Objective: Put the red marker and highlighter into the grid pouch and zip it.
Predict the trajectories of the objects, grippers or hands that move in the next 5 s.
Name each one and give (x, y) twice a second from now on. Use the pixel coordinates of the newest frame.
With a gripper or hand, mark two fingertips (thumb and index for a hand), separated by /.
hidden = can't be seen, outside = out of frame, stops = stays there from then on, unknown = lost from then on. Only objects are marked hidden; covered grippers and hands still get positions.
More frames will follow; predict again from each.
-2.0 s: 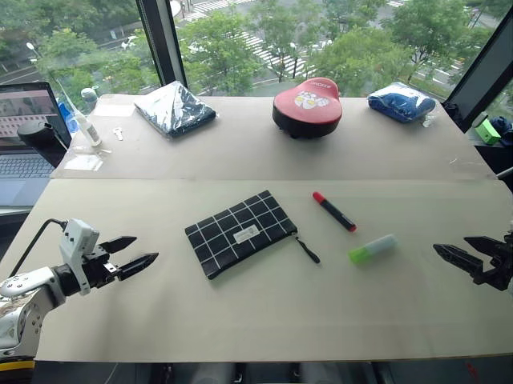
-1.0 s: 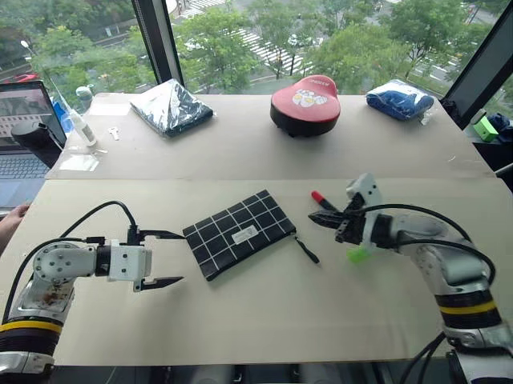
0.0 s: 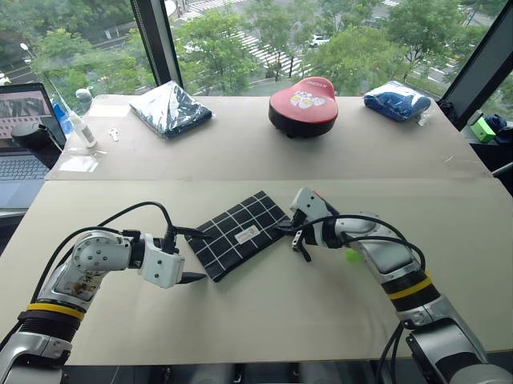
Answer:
black grid-pattern zip pouch: (241, 235) (242, 236) (244, 234) (246, 228) (247, 223) (239, 213) (244, 199) (252, 199) (256, 199) (259, 199) (264, 198)
left gripper: (213, 238)/(207, 275) (222, 243)/(218, 283) (230, 246)/(227, 278) (235, 247)/(233, 265) (239, 248)/(238, 253) (234, 233)/(233, 238) (239, 209)/(237, 214) (244, 209)/(243, 214) (244, 207)/(245, 212) (246, 205)/(247, 211) (248, 206)/(249, 211)
right gripper: (276, 225)/(273, 228) (279, 224)/(275, 227) (281, 224)/(278, 227) (283, 225)/(280, 228) (285, 225)/(282, 228) (292, 206)/(280, 217) (306, 197)/(291, 208) (293, 192)/(281, 201) (285, 203)/(281, 207) (268, 220)/(265, 222) (251, 235)/(248, 238)

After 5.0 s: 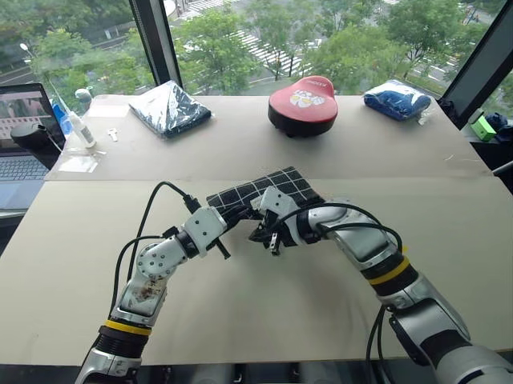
black grid-pattern zip pouch: (264, 198) (259, 198) (262, 196) (261, 195) (256, 195) (256, 195) (258, 195) (260, 195) (261, 195) (249, 195) (245, 197)
green highlighter: hidden (372, 249) (372, 249) (372, 249) (376, 254) (371, 256) (350, 233) (328, 211) (311, 194) (285, 197) (279, 199)
right gripper: (251, 235)/(248, 238) (256, 213)/(246, 230) (349, 217)/(341, 235) (369, 234)/(368, 254) (370, 244)/(372, 264) (371, 249)/(370, 263) (348, 227)/(347, 241) (325, 205)/(325, 218) (306, 190)/(305, 201) (280, 191)/(279, 203) (274, 190)/(273, 205)

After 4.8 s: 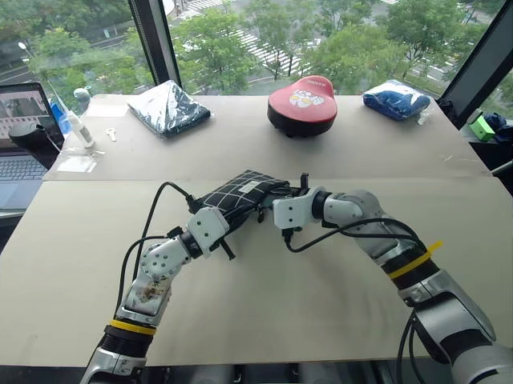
black grid-pattern zip pouch: (243, 197) (248, 198) (256, 196) (256, 195) (261, 198) (268, 201) (269, 203) (260, 202) (256, 206) (260, 211) (267, 208)
green highlighter: (271, 201) (292, 197) (295, 211) (314, 165) (300, 190) (306, 189) (308, 191) (291, 193) hidden hidden hidden
left gripper: (252, 205)/(254, 210) (253, 199)/(256, 204) (233, 191)/(240, 198) (238, 195)/(244, 202) (243, 199)/(248, 205) (250, 206)/(254, 210) (254, 212)/(256, 215) (254, 215)/(256, 218) stops
right gripper: (268, 192)/(266, 206) (282, 187)/(282, 203) (289, 202)/(289, 218) (313, 155)/(308, 172) (298, 180)/(296, 198) (304, 179)/(305, 196) (307, 183)/(309, 198) (290, 186)/(291, 201) (273, 194)/(274, 209) (270, 201)/(270, 218) (311, 189)/(305, 211)
human hand: outside outside outside outside outside outside outside (26, 210)/(24, 218) (30, 205)/(32, 212) (33, 198)/(38, 205) outside

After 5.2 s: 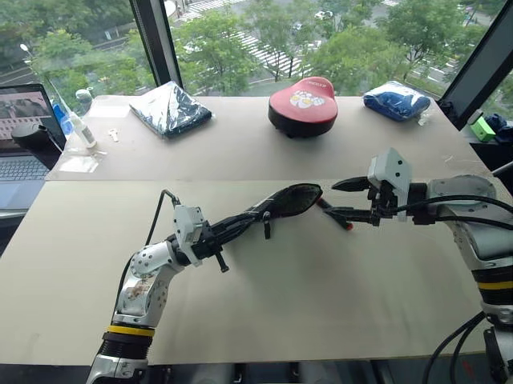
red-capped black marker: (333, 211) (333, 211) (331, 202) (329, 191) (328, 187) (326, 192) (325, 198) (301, 207) hidden hidden hidden
right gripper: (331, 187)/(322, 210) (339, 198)/(327, 216) (337, 194)/(329, 210) (335, 185)/(331, 198) (334, 182)/(332, 193) (333, 186)/(332, 198) (333, 191)/(332, 203) (303, 200)/(305, 214) (277, 205)/(277, 218) (319, 202)/(315, 220) (308, 221)/(302, 241)

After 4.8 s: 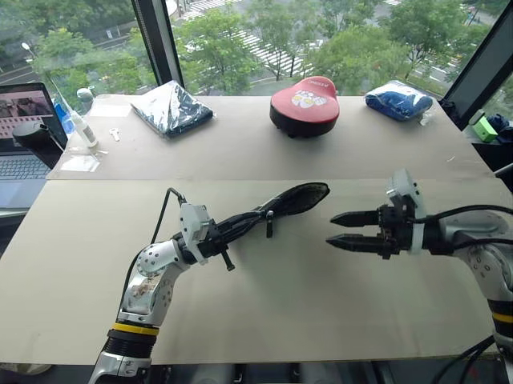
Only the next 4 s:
black grid-pattern zip pouch: (276, 208) (277, 209) (276, 209) (280, 210) (280, 211) (286, 215) (298, 226) (300, 233) (297, 234)
left gripper: (259, 213)/(261, 217) (260, 213)/(263, 217) (261, 212)/(263, 216) (260, 214)/(262, 218) (257, 214)/(259, 218) (259, 219)/(260, 224) (273, 232)/(274, 236) (258, 228)/(261, 240) (201, 202)/(214, 214)
right gripper: (329, 221)/(325, 240) (275, 221)/(268, 242) (259, 226)/(254, 234) (277, 227)/(274, 230) (318, 214)/(314, 220) (363, 209)/(353, 221) (388, 223)/(374, 240) (394, 228)/(378, 244) (400, 224)/(384, 238)

